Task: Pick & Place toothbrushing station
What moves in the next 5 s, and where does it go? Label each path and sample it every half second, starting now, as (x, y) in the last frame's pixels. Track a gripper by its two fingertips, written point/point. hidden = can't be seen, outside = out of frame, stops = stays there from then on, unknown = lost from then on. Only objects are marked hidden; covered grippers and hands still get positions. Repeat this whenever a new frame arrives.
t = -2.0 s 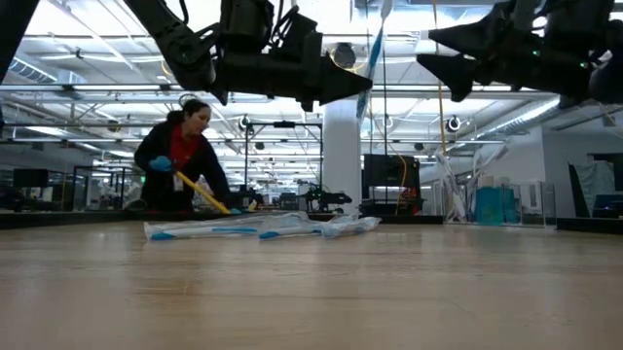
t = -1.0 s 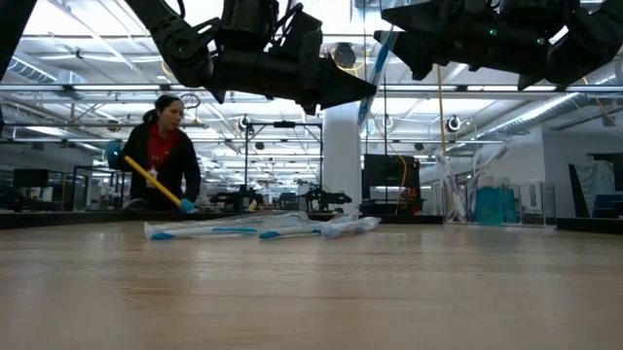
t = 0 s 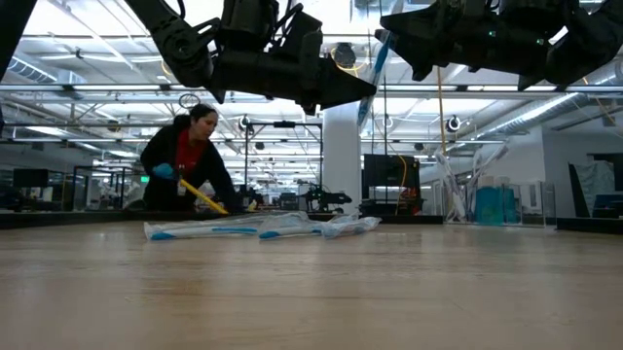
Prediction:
wrapped blue and white toothbrush: (380, 64) (380, 64) (380, 64) (380, 64) (380, 64) (384, 79) (418, 102) (457, 110) (486, 109) (516, 109) (526, 123)
robot's left gripper: (374, 91)/(375, 90) (374, 91)/(375, 90) (374, 92)/(374, 91) (374, 93)/(374, 92) (374, 93)/(374, 92) (373, 95)/(377, 87) (372, 94)/(377, 83) (371, 99)/(376, 88) (370, 103)/(375, 93) (369, 108)/(374, 99) (368, 109)/(373, 100)
robot's right gripper: (383, 20)/(379, 31) (382, 22)/(379, 30) (381, 25)/(380, 29) (381, 27)/(380, 28) (380, 27)/(380, 28) (379, 33)/(379, 34) (407, 70)/(408, 71) (451, 90)/(452, 91) (484, 99)/(485, 99) (511, 87)/(512, 87) (523, 97)/(525, 97)

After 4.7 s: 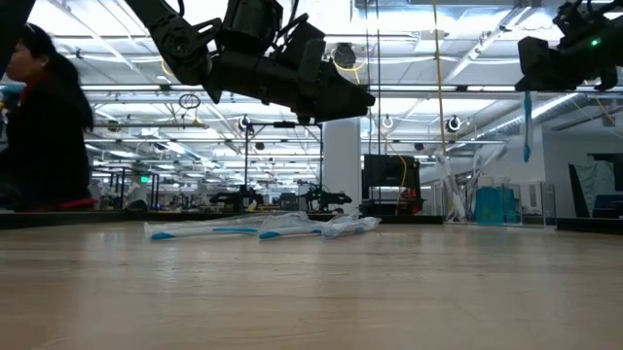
wrapped blue and white toothbrush: (528, 109) (525, 133) (523, 154) (518, 163) (516, 168) (520, 174) (523, 179) stops
robot's right gripper: (517, 88)/(518, 88) (519, 109)/(520, 109) (519, 130)/(520, 131) (516, 136)/(517, 136) (511, 142)/(513, 143) (518, 151)/(519, 151) (519, 156)/(523, 156) (515, 155)/(527, 155) (512, 149)/(531, 147) (512, 138)/(531, 135) (504, 112)/(523, 110)

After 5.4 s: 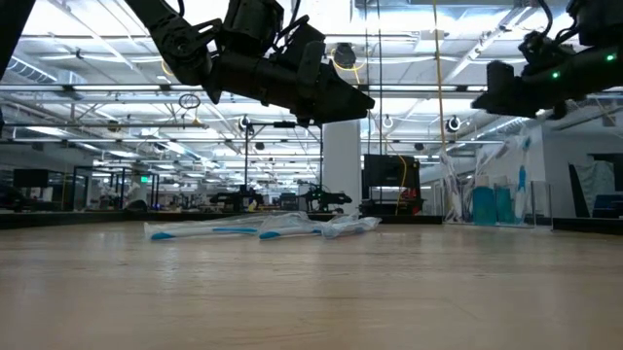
wrapped blue and white toothbrush: (226, 228) (226, 228) (226, 228) (226, 228) (226, 228) (226, 228) (226, 228) (226, 228) (226, 228) (214, 229) (198, 230)
robot's left gripper: (367, 112)/(373, 104) (367, 112)/(373, 104) (367, 112)/(373, 104) (367, 112)/(373, 104) (367, 112)/(373, 104) (367, 112)/(373, 104) (367, 112)/(373, 104) (367, 113)/(372, 104) (350, 151)/(355, 146) (267, 229)/(269, 227) (280, 154)/(281, 147)
robot's right gripper: (476, 106)/(489, 110) (492, 182)/(496, 184) (503, 187)/(504, 187) (508, 188)/(508, 188) (512, 187)/(512, 187) (515, 187)/(515, 187) (511, 184)/(511, 184) (468, 154)/(468, 154) (459, 61)/(459, 61) (475, 25)/(475, 25) (503, 7)/(503, 7)

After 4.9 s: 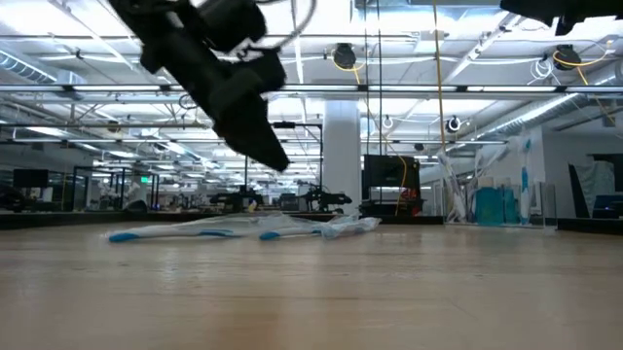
wrapped blue and white toothbrush: (198, 230) (198, 230) (198, 230) (195, 225) (192, 219) (189, 214) (273, 86) (321, 70) (361, 59) (368, 68) (369, 74)
toothbrush in crinkled wrapper: (320, 228) (320, 228) (320, 228) (330, 229) (340, 229) (349, 229) stops
robot's left gripper: (283, 171)/(284, 167) (233, 142)/(228, 133) (168, 200)/(158, 192) (172, 246)/(162, 249) (157, 251)/(149, 256) (163, 219)/(162, 219) (257, 106)/(257, 106) (312, 56)/(311, 55) (362, 86)/(361, 84) (364, 93)/(364, 92) (364, 100)/(363, 99)
robot's right gripper: (500, 7)/(500, 7) (504, 2)/(504, 2) outside outside (497, 1)/(497, 1) (497, 1)/(497, 1) (493, 9)/(493, 9) (475, 41)/(475, 41) (445, 68)/(446, 74) (415, 56)/(415, 71) (384, 41)/(382, 57)

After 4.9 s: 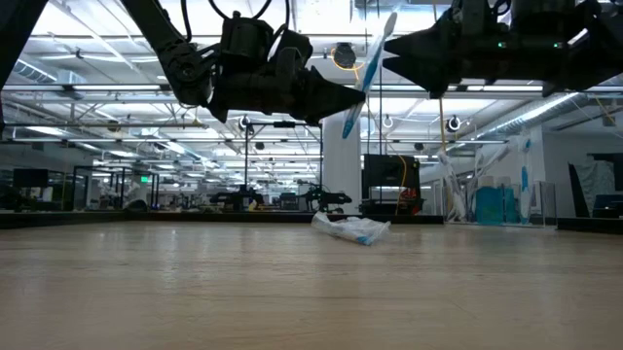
wrapped blue and white toothbrush: (369, 74) (370, 75) (370, 75) (370, 75) (370, 75) (370, 76) (372, 81) (377, 92) (421, 103) (478, 111) (511, 122)
robot's left gripper: (364, 99)/(364, 98) (365, 99)/(364, 98) (365, 100)/(364, 99) (364, 101)/(364, 99) (364, 101)/(364, 99) (364, 102)/(364, 100) (364, 102)/(364, 100) (369, 103)/(370, 96) (346, 75)/(345, 61) (338, 96)/(339, 83) (337, 100)/(338, 88)
robot's right gripper: (387, 47)/(386, 63) (372, 43)/(371, 58) (373, 37)/(371, 48) (373, 39)/(371, 46) (372, 41)/(371, 45) (372, 44)/(371, 46) (372, 45)/(371, 47) (370, 54)/(370, 55) (406, 71)/(407, 72) (472, 84)/(474, 84) (500, 92)/(501, 92)

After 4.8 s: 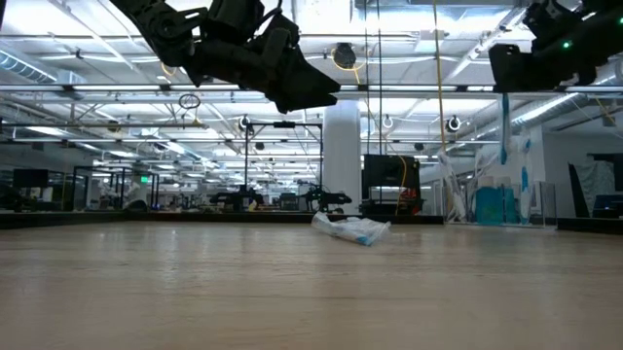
wrapped blue and white toothbrush: (505, 115) (519, 132) (529, 151) (533, 167) (531, 174) (526, 175) stops
robot's left gripper: (337, 100)/(338, 88) (337, 100)/(338, 88) (337, 101)/(338, 89) (337, 101)/(338, 89) (337, 101)/(338, 89) (337, 101)/(338, 89) (337, 101)/(339, 88) (337, 100)/(339, 88) (337, 101)/(339, 88) (336, 102)/(338, 90) (316, 158)/(314, 143)
robot's right gripper: (494, 89)/(496, 89) (506, 94)/(507, 94) (519, 127)/(520, 127) (524, 140)/(526, 140) (523, 144)/(528, 144) (515, 144)/(530, 144) (507, 143)/(525, 144) (518, 131)/(535, 130) (518, 120)/(532, 119) (446, 89)/(449, 96) (442, 68)/(443, 78)

